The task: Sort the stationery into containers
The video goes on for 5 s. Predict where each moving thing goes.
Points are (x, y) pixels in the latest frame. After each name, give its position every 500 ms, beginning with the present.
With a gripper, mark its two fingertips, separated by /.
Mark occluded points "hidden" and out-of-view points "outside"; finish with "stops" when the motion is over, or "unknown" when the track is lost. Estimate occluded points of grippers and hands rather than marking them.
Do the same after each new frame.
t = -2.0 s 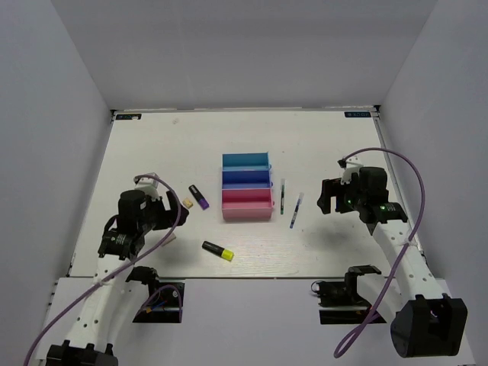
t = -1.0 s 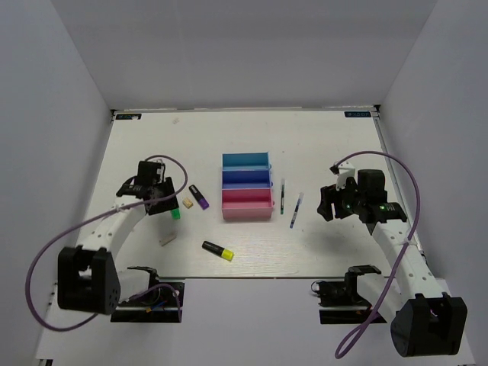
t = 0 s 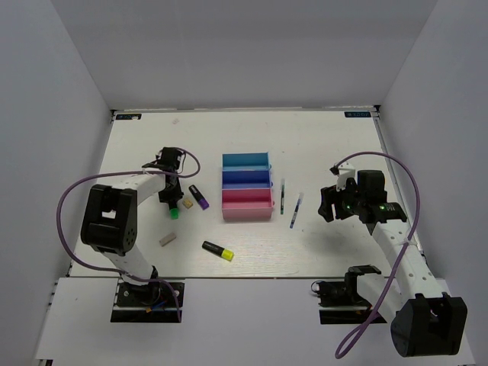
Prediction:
green highlighter: (172, 206) (201, 175) (231, 154) (241, 143) hidden hidden (242, 165) stops
purple highlighter: (199, 197) (199, 197) (199, 197) (199, 197) (199, 197) (199, 197) (199, 197) (199, 197) (199, 197) (198, 197) (206, 184)
robot's left gripper: (169, 201)/(175, 199) (193, 171)/(199, 169) (229, 148)/(236, 146) (240, 132)/(246, 130) (240, 144)/(246, 143) (235, 153)/(251, 150) (231, 145)/(231, 145) (189, 186)/(198, 180) (193, 196)/(202, 191) (196, 200)/(202, 195) (198, 194)/(204, 191)

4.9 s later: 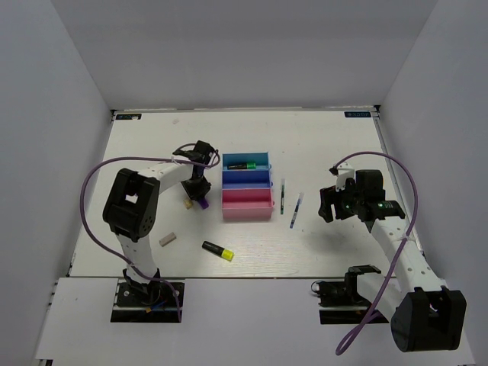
purple highlighter: (199, 197) (224, 155) hidden hidden hidden hidden (230, 161) stops
robot's left gripper: (197, 198)/(202, 195) (221, 154)/(228, 152) (239, 147)/(246, 147) (237, 151)/(244, 151) (230, 158)/(244, 158) (237, 146)/(240, 146) (158, 205)/(181, 196) (135, 231)/(157, 217) (116, 239)/(135, 218) (115, 239)/(133, 218) (136, 229)/(144, 223)
robot's right gripper: (320, 212)/(337, 205) (320, 212)/(337, 206) (320, 212)/(337, 206) (320, 212)/(337, 206) (320, 212)/(337, 206) (324, 210)/(328, 208) (268, 218)/(270, 208) (226, 255)/(229, 238) (221, 258)/(226, 242) (221, 254)/(222, 250) (220, 212)/(222, 205)

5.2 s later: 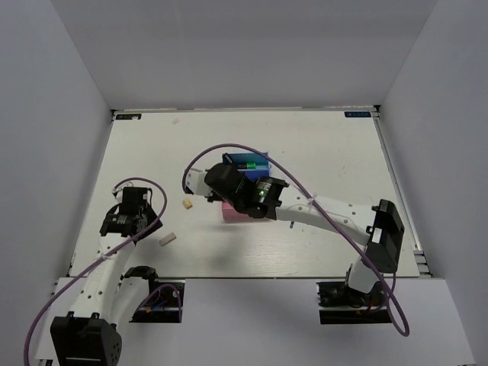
small tan eraser: (188, 203) (188, 203) (188, 203) (188, 203) (188, 203) (188, 203) (188, 203) (193, 197) (221, 170) (234, 179) (238, 186)
robot's left gripper: (145, 231)/(156, 225) (153, 233)/(167, 226) (154, 234)/(169, 226) (154, 234)/(171, 226) (161, 230)/(168, 228) (175, 209)/(189, 205) (181, 208)/(194, 204) (186, 202)/(191, 200) (221, 163)/(226, 162) (230, 176)/(236, 175) (233, 170)/(235, 170)
robot's right gripper: (228, 181)/(230, 173) (253, 145)/(252, 139) (248, 155)/(248, 149) (252, 164)/(251, 158) (253, 163)/(253, 152) (260, 169)/(268, 156) (283, 207)/(291, 196) (288, 212)/(299, 200) (302, 214)/(303, 213) (303, 212)/(308, 208) (301, 213)/(307, 208)

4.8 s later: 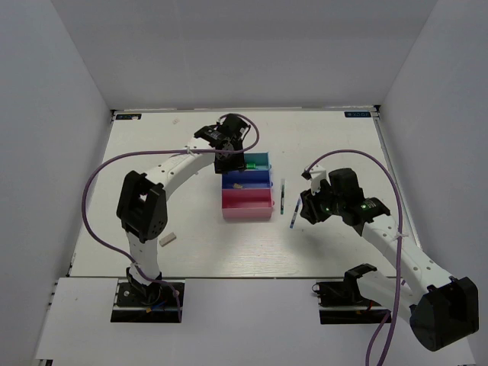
off-white rectangular eraser: (168, 239) (168, 239) (168, 239) (168, 239) (168, 239) (167, 238) (177, 226) hidden (255, 178) hidden (259, 185)
robot's left gripper: (228, 172)/(241, 170) (194, 189)/(214, 186) (129, 234)/(150, 217) (114, 247)/(127, 224) (110, 252)/(120, 227) (109, 253)/(119, 228) (109, 253)/(119, 228) (111, 249)/(123, 225) (127, 238)/(142, 217) (130, 236)/(145, 215) (133, 233)/(146, 216)
robot's right gripper: (301, 213)/(309, 207) (281, 222)/(283, 216) (221, 230)/(216, 211) (188, 233)/(182, 217) (173, 242)/(168, 227) (169, 240)/(167, 231) (180, 227)/(179, 223) (200, 184)/(200, 179) (255, 177)/(255, 173) (257, 185)/(258, 181) (261, 172)/(261, 172)

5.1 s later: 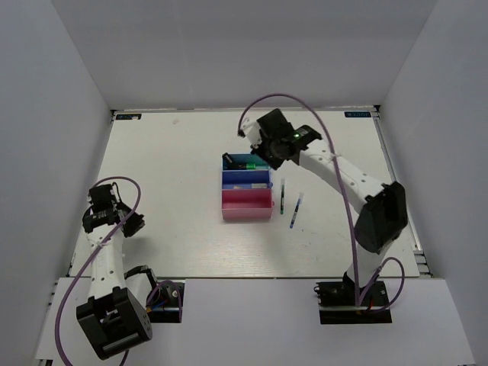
blue pen: (296, 210) (296, 210) (296, 210) (296, 210) (296, 202) (293, 180) (264, 176) (243, 187) (247, 201) stops
robot's left gripper: (142, 224)/(143, 223) (143, 227)/(153, 215) stops
robot's right gripper: (271, 161)/(271, 161) (294, 187)/(301, 187) (293, 200)/(302, 201) (296, 204)/(302, 205) (301, 206)/(302, 206) (297, 181)/(297, 181) (254, 165)/(254, 165) (240, 188)/(240, 187) (242, 192)/(241, 186) (278, 163)/(282, 162) (284, 189)/(290, 189)

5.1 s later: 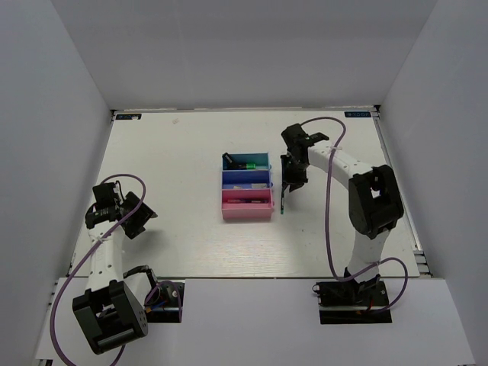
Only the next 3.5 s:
green pen: (282, 196) (282, 196) (287, 194) (290, 185) (261, 176) (250, 194) (246, 203) (245, 205)
robot's left gripper: (145, 227)/(156, 215) (145, 227)/(156, 215) (145, 227)/(156, 215) (145, 227)/(156, 215) (145, 228)/(156, 215) (145, 228)/(156, 215) (146, 226)/(155, 216) (164, 217)/(181, 206)
robot's right gripper: (284, 190)/(289, 190) (282, 194)/(288, 195) (286, 195)/(287, 195) (294, 178)/(294, 178) (250, 178)/(250, 178) (245, 194)/(245, 192) (248, 192)/(247, 191) (291, 166)/(313, 154)

